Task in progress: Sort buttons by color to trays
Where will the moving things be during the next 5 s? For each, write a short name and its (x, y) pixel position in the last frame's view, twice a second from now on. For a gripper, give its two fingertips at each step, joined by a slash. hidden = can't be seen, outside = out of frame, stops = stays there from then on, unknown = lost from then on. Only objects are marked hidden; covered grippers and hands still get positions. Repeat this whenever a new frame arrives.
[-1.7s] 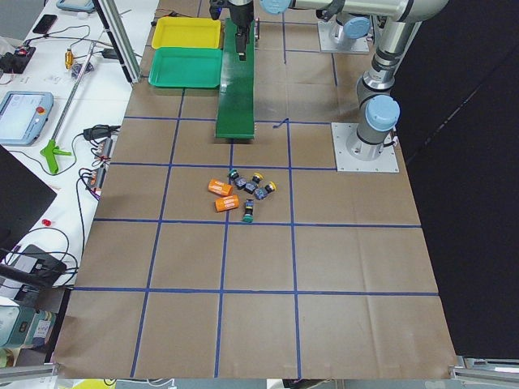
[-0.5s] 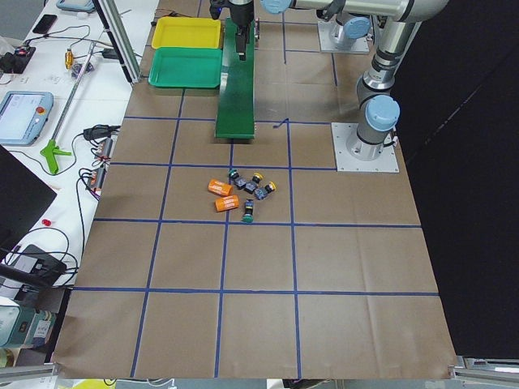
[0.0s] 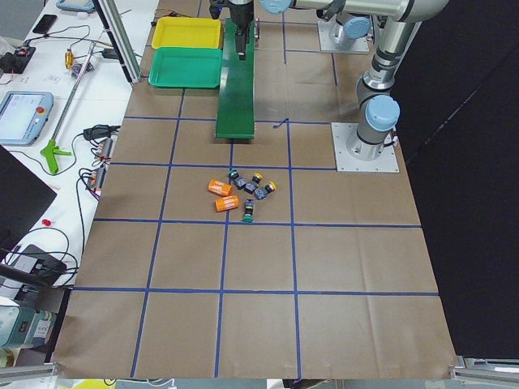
orange cylinder: (220, 187) (220, 187) (220, 187) (220, 187) (220, 187) (220, 187) (220, 188) (221, 188) (220, 188) (216, 182) (223, 143)
robot's left gripper: (243, 60)/(247, 45) (243, 61)/(247, 46) (243, 60)/(247, 45) (243, 61)/(247, 46) (239, 89)/(244, 72) (221, 129)/(230, 111) (205, 168)/(217, 150) (211, 190)/(222, 171) (215, 197)/(223, 182) (212, 187)/(217, 177) (212, 135)/(221, 128)

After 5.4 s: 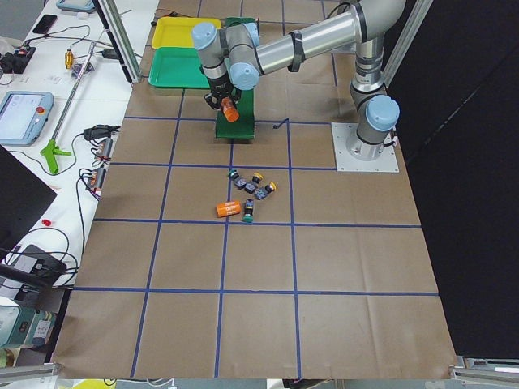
orange cylinder: (230, 109) (232, 111) (233, 106) (233, 97) (233, 89) (234, 82) (235, 75) (236, 68) (236, 62) (237, 56) (237, 49)
green push button: (237, 178) (237, 178) (237, 178) (237, 178) (237, 178) (236, 175) (235, 171) (234, 166) (232, 145) (230, 112) hidden
robot's left gripper: (224, 114)/(235, 109) (228, 115)/(239, 112) (225, 111)/(243, 106) (220, 124)/(240, 115) (222, 155)/(240, 142) (224, 178)/(240, 164) (230, 184)/(242, 173) (230, 175)/(238, 169) (225, 143)/(233, 138) (227, 111)/(236, 109) (231, 107)/(240, 106)
robot's right gripper: outside (261, 7)/(242, 6) (256, 9)/(237, 7) (259, 11)/(239, 10) (260, 15)/(241, 14) (252, 25)/(232, 23) (247, 41)/(228, 39) (248, 37)/(229, 36) (258, 22)/(239, 22) (261, 18)/(241, 19) (261, 18)/(241, 19)

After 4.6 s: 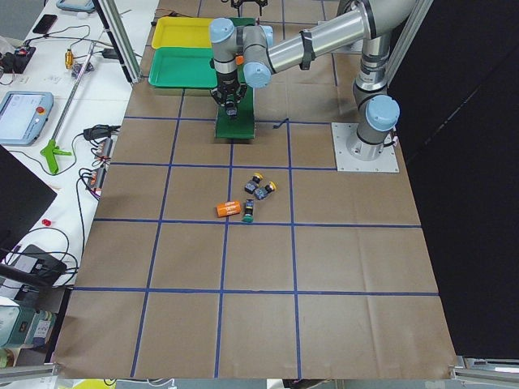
orange cylinder: (237, 55) (237, 48) (237, 41) (238, 33) hidden hidden hidden hidden hidden hidden hidden
green push button: (230, 109) hidden hidden hidden hidden hidden (237, 70) (237, 64) (236, 57) (233, 47) (230, 38)
yellow push button: (253, 183) (253, 183) (253, 183) (253, 183) (253, 183) (253, 183) (253, 183) (253, 184) (252, 181) (245, 160) (239, 139)
robot's left gripper: (228, 109)/(237, 107) (231, 107)/(240, 106) (225, 107)/(243, 104) (222, 130)/(243, 122) (238, 163)/(259, 155) (239, 177)/(261, 174) (245, 180)/(266, 177) (249, 182)/(270, 179) (252, 183)/(264, 181) (250, 179)/(260, 178) (239, 149)/(248, 146)
robot's right gripper: (261, 18)/(241, 19) (261, 18)/(242, 19) (262, 18)/(242, 19) (262, 19)/(242, 20) (256, 27)/(236, 27) (248, 49)/(229, 47) (249, 63)/(230, 62) (248, 63)/(229, 62) (248, 60)/(230, 60) (243, 55)/(232, 55) (238, 44)/(230, 44)

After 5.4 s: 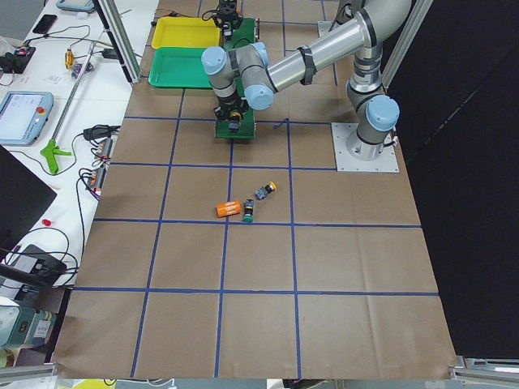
green push button: (227, 30) (215, 27) (190, 47) (191, 55) (194, 63) (195, 69) stops
yellow push button: (234, 122) (234, 114) hidden hidden hidden (235, 85) (236, 77) (236, 69) (236, 62) (237, 54) (235, 45)
yellow push button: (265, 190) (265, 190) (265, 190) (265, 190) (265, 190) (265, 190) (265, 190) (264, 190) (259, 182) (250, 167) (239, 136)
robot's left gripper: (234, 123)/(242, 119) (232, 114)/(241, 111) (227, 122)/(246, 115) (239, 153)/(261, 148) (254, 174)/(275, 173) (259, 183)/(280, 186) (257, 189)/(277, 193) (260, 191)/(271, 193) (257, 189)/(267, 191) (248, 173)/(259, 172) (234, 139)/(244, 136)
robot's right gripper: (232, 38)/(224, 37) (209, 36)/(201, 35) (194, 51)/(187, 50) (201, 66)/(191, 64) (220, 44)/(202, 42) (246, 30)/(227, 29) (246, 37)/(227, 36) (246, 52)/(227, 50) (248, 58)/(230, 58) (250, 57)/(232, 57) (245, 52)/(231, 52)

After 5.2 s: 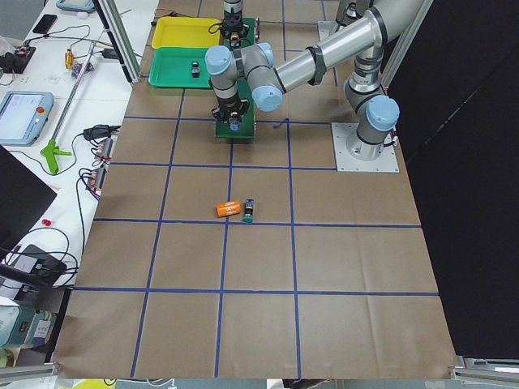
orange cylinder with white print: (229, 209) (229, 209) (229, 209) (229, 209) (229, 209) (229, 209) (229, 209) (229, 209) (229, 208) (229, 208) (226, 199)
yellow push button: (234, 41) (227, 23) (211, 25) (202, 29) (207, 37) stops
yellow push button: (234, 121) (235, 112) (238, 106) (240, 99) (240, 92) (240, 84) (240, 77) (240, 71) (238, 63) (237, 55) (236, 47)
robot's left gripper: (230, 125)/(240, 122) (233, 116)/(242, 112) (227, 120)/(245, 113) (226, 145)/(249, 141) (229, 171)/(252, 171) (231, 192)/(254, 184) (228, 203)/(242, 184) (230, 209)/(237, 188) (230, 213)/(235, 192) (227, 217)/(232, 198) (225, 209)/(228, 199)
robot's right gripper: (241, 47)/(232, 47) (231, 27)/(223, 27) (211, 26)/(203, 25) (208, 35)/(200, 34) (218, 23)/(201, 20) (236, 24)/(218, 22) (244, 36)/(225, 34) (246, 57)/(227, 54) (250, 69)/(231, 67) (245, 62)/(230, 60) (242, 55)/(234, 54)

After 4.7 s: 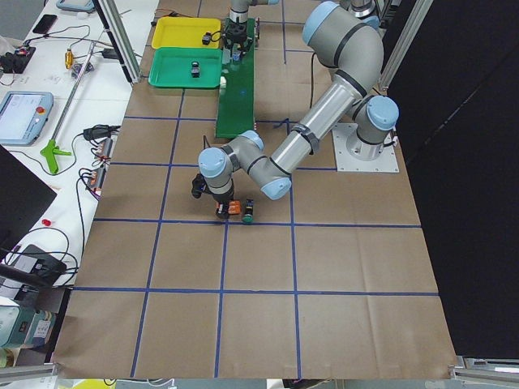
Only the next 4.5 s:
orange cylinder with white print: (229, 207) (225, 191) (223, 148) (224, 115) (230, 106) (236, 98) (237, 90) (238, 82) (238, 74) (238, 68)
yellow push button: (236, 52) (236, 42) (222, 23) (210, 12) (201, 24) (192, 35) stops
robot's left gripper: (227, 216)/(231, 199) (222, 198)/(227, 187) (217, 150)/(227, 143) (222, 109)/(233, 107) (231, 102)/(242, 101) (228, 102)/(244, 100) (222, 112)/(244, 108) (226, 140)/(249, 136) (236, 177)/(260, 178) (233, 203)/(256, 207)
robot's right gripper: (243, 58)/(232, 57) (241, 50)/(233, 49) (232, 26)/(224, 25) (209, 21)/(201, 19) (196, 34)/(189, 33) (203, 29)/(186, 25) (225, 12)/(207, 11) (248, 21)/(229, 20) (258, 27)/(238, 27) (256, 28)/(237, 29)

